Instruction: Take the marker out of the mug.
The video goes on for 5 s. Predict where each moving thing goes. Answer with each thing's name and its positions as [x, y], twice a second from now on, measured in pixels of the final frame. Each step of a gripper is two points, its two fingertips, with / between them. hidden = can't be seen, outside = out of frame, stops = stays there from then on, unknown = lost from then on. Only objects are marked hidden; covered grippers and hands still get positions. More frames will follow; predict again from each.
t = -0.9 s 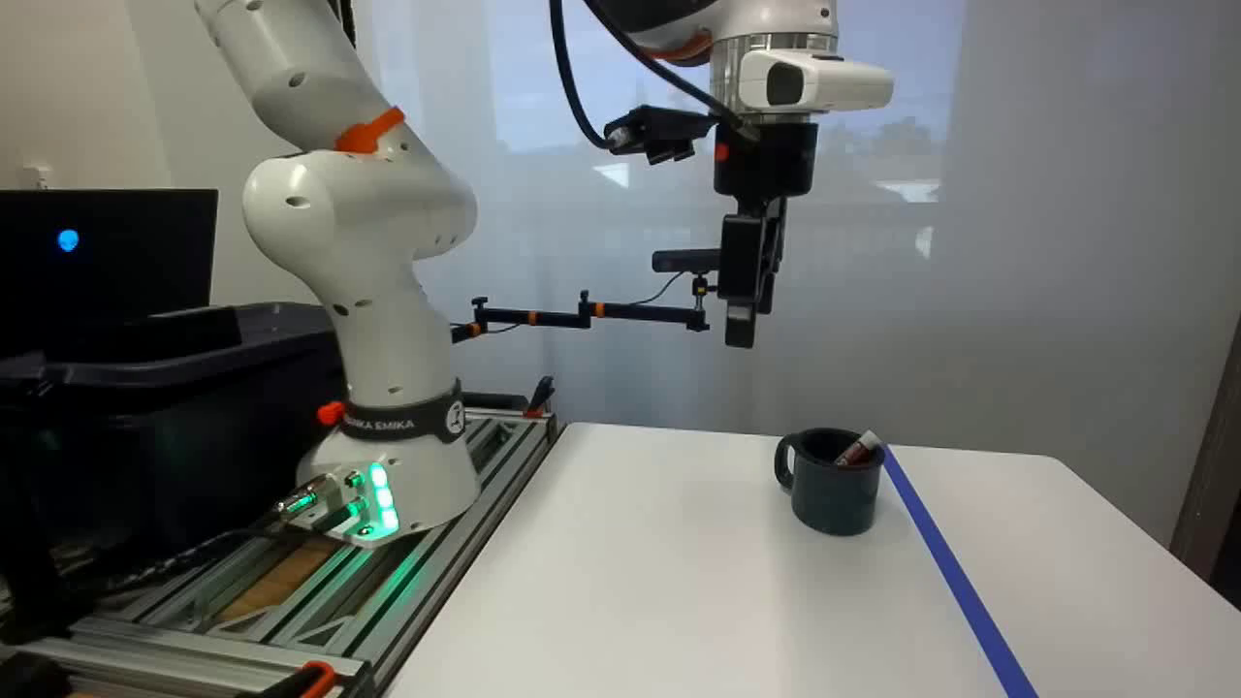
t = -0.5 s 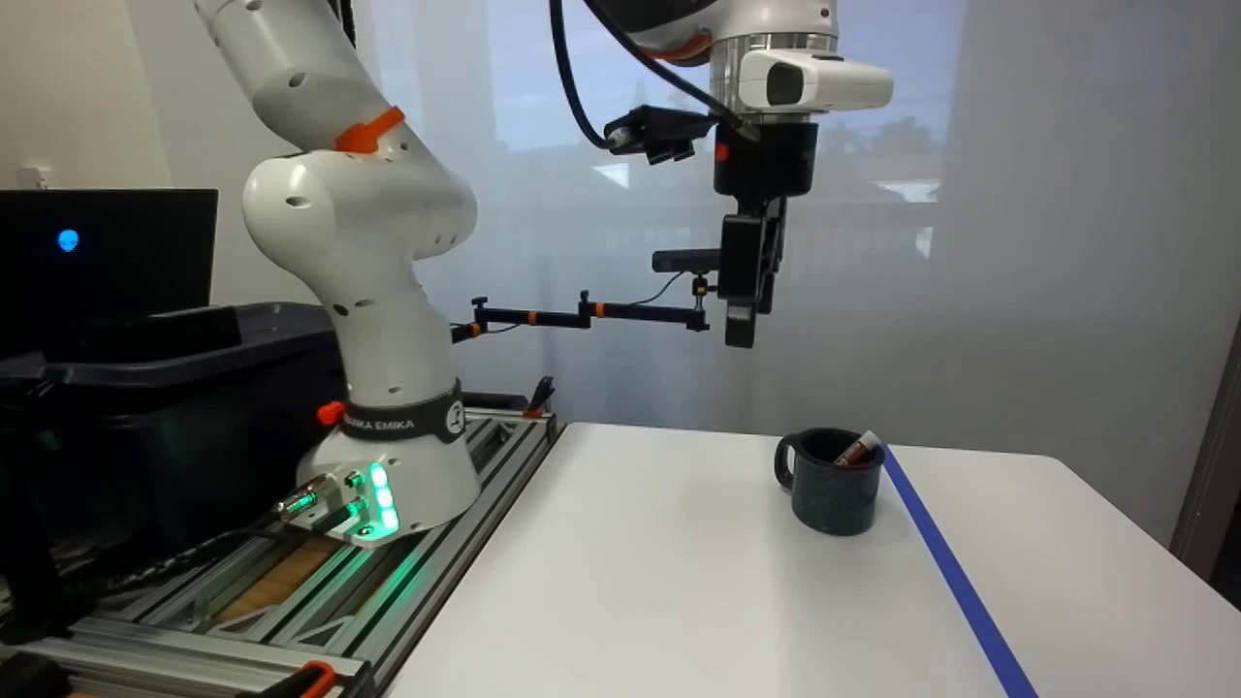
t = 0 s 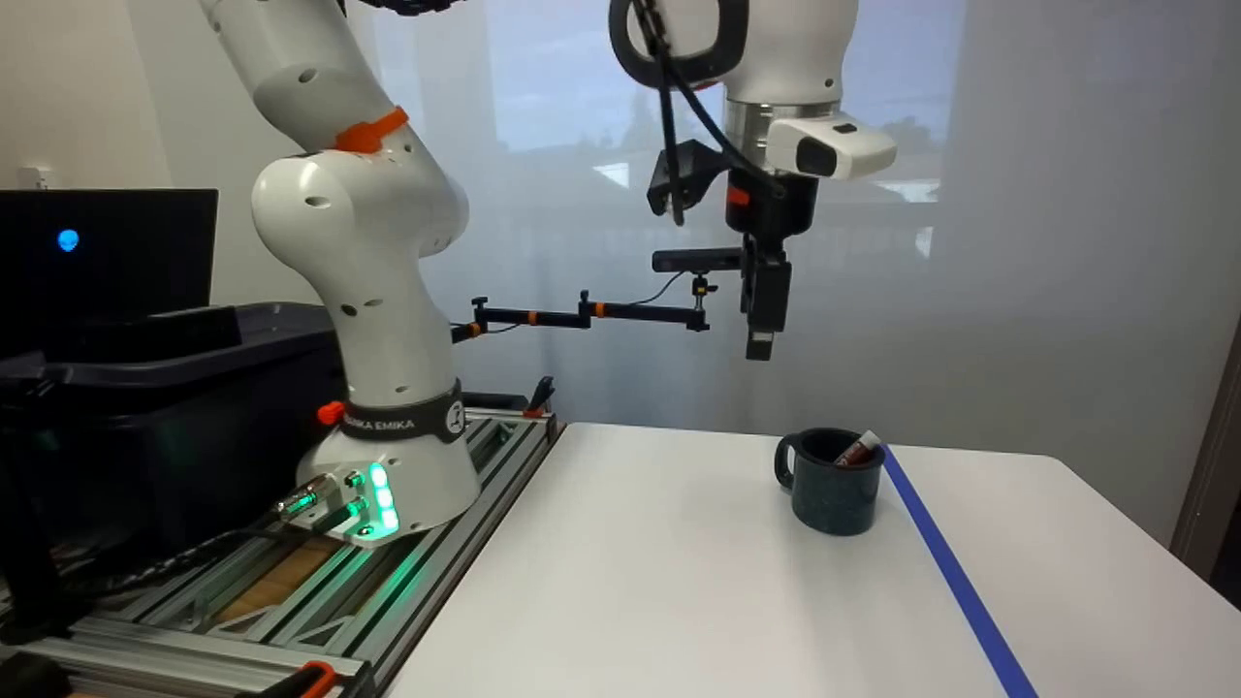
gripper: [757, 359]/[749, 316] [787, 424]/[748, 382] [832, 451]/[780, 416] [836, 448]/[783, 414] [871, 432]/[814, 406] [885, 449]/[840, 426] [889, 436]/[854, 418] [868, 429]/[839, 410] [883, 450]/[853, 429] [873, 444]/[848, 426] [864, 448]/[846, 435]

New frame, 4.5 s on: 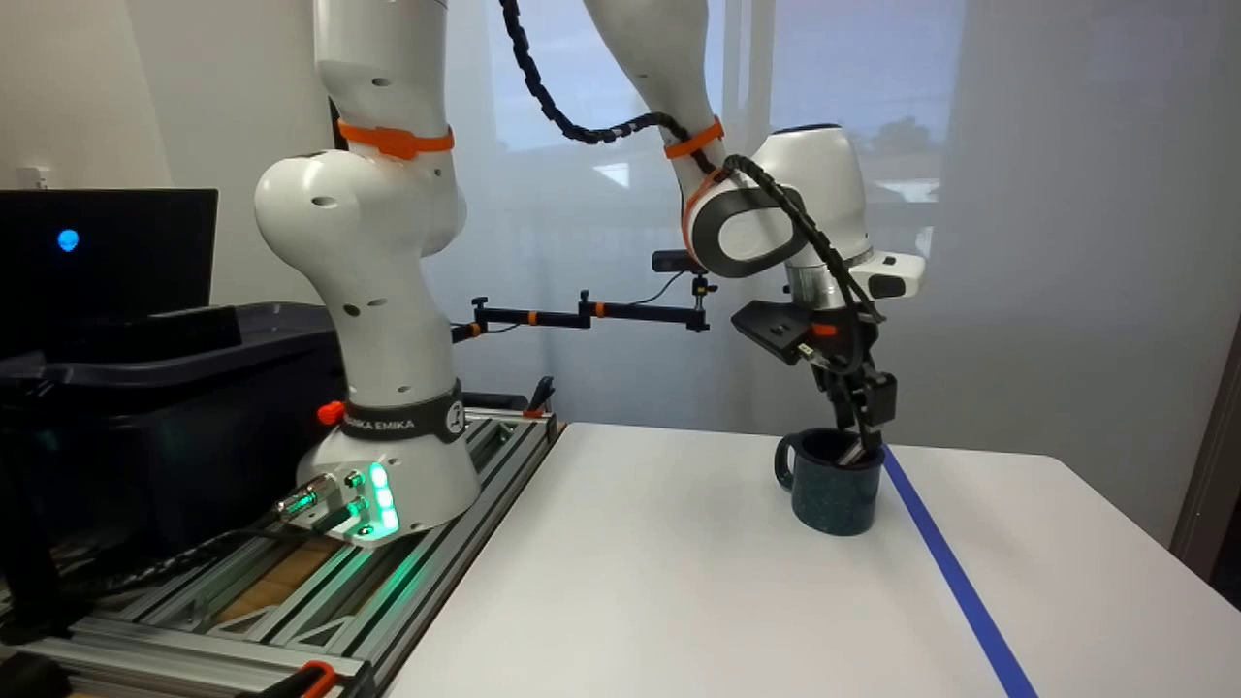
brown Expo marker: [840, 465] [838, 467] [836, 469] [839, 458] [865, 437] [861, 438] [825, 499] [795, 561] [815, 598] [829, 614] [837, 625]
gripper: [873, 444]/[847, 426] [864, 449]/[845, 436] [858, 462]/[844, 452] [862, 445]/[851, 439] [889, 405]/[877, 400] [902, 405]/[889, 399] [863, 488]/[853, 477] [826, 554]/[818, 540] [844, 591]/[833, 576] [919, 583]/[873, 542] [907, 550]/[865, 492]

